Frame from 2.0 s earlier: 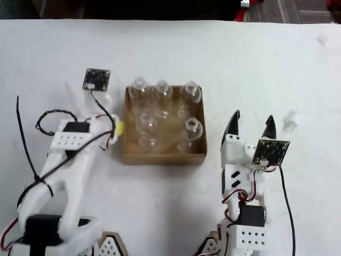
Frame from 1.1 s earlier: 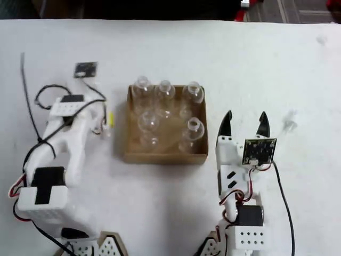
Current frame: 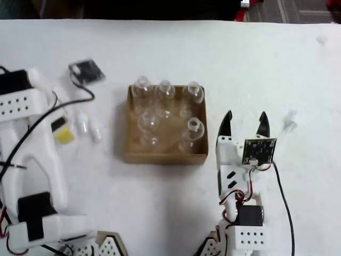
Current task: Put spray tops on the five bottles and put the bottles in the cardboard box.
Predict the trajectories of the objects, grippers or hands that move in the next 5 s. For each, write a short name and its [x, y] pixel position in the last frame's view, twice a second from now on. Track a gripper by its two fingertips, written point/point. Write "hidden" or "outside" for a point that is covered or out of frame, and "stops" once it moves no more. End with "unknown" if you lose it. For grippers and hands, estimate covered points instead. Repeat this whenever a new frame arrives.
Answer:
white spray top: [94, 129] [94, 129] [99, 127] [103, 126] [103, 128] hidden hidden [95, 62] [94, 59] [93, 53] [91, 48]
left gripper: [55, 121]/[70, 141] [80, 120]/[86, 142] [90, 125]/[92, 148] [97, 126]/[95, 149] [98, 128]/[97, 143] [100, 124]/[100, 134] [103, 107]/[106, 116] [95, 75]/[107, 82] [88, 55]/[104, 61] [85, 50]/[102, 51] [83, 45]/[100, 42]

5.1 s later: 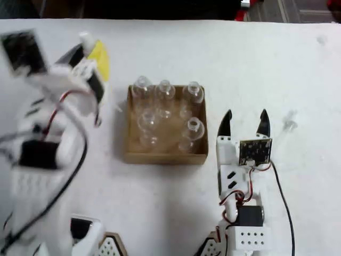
white spray top: [91, 47] [111, 33] [132, 20] [143, 15] [146, 24] [148, 33] [149, 38] [150, 45] [150, 54] [148, 65] [145, 72]
left gripper: [83, 44]/[99, 40] [105, 32]/[120, 29] [127, 19]/[142, 18] [138, 15]/[153, 14] [142, 24]/[156, 24] [144, 33]/[158, 34] [145, 38]/[159, 39] [147, 44]/[160, 45] [147, 51]/[160, 52] [144, 60]/[158, 62] [141, 66]/[155, 69]

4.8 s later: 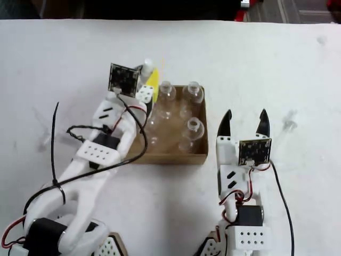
white spray top: [147, 71] [142, 74] [140, 76] [140, 78] [140, 80] [140, 83] [141, 86] [141, 87] stops
left gripper: [143, 65]/[157, 68] [138, 68]/[152, 71] [136, 70]/[149, 72] [136, 72]/[149, 73] [135, 74]/[149, 75] [135, 77]/[149, 77] [135, 79]/[150, 80] [107, 84]/[126, 83] [73, 89]/[97, 87] [35, 105]/[64, 101] [22, 120]/[48, 121]

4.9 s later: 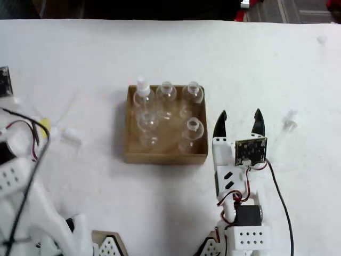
white spray top: [65, 134] [65, 134] [67, 134] [74, 132] [80, 126] stops
white spray top: [53, 131] [53, 131] [52, 132] [51, 133] hidden hidden [44, 151] [52, 160] [59, 166] [59, 165] [62, 162]
left gripper: [20, 121]/[46, 119] [30, 119]/[53, 127] [38, 119]/[58, 131] [38, 123]/[58, 131] [29, 123]/[52, 125] [33, 134]/[56, 136] [31, 147]/[54, 149] [29, 143]/[61, 141] [28, 139]/[61, 148] [38, 141]/[57, 172] [57, 144]/[66, 172]

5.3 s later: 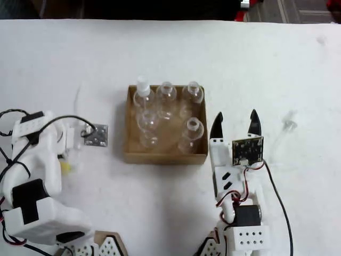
left gripper: [64, 147]/[68, 171] [71, 148]/[76, 161] [67, 138]/[72, 150] [68, 124]/[74, 135] [76, 103]/[84, 114] [68, 129]/[73, 143] [70, 144]/[75, 162] [72, 145]/[76, 162] [74, 144]/[78, 160] [79, 134]/[85, 147] [84, 124]/[92, 133]

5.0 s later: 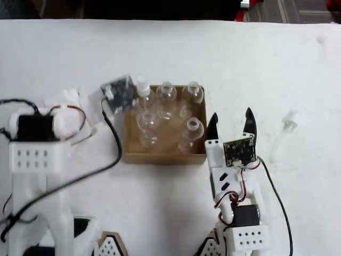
white spray top: hidden [114, 78] [137, 46] [167, 30] [174, 30] [175, 32] [174, 51] [168, 60] [166, 67] [165, 72] [165, 74]
left gripper: [84, 124]/[92, 133] [106, 78]/[120, 87] [133, 36]/[150, 41] [163, 20]/[180, 25] [170, 21]/[186, 26] [172, 23]/[188, 28] [172, 42]/[185, 45] [166, 51]/[180, 54] [163, 57]/[177, 60] [162, 63]/[175, 65] [161, 63]/[174, 65]

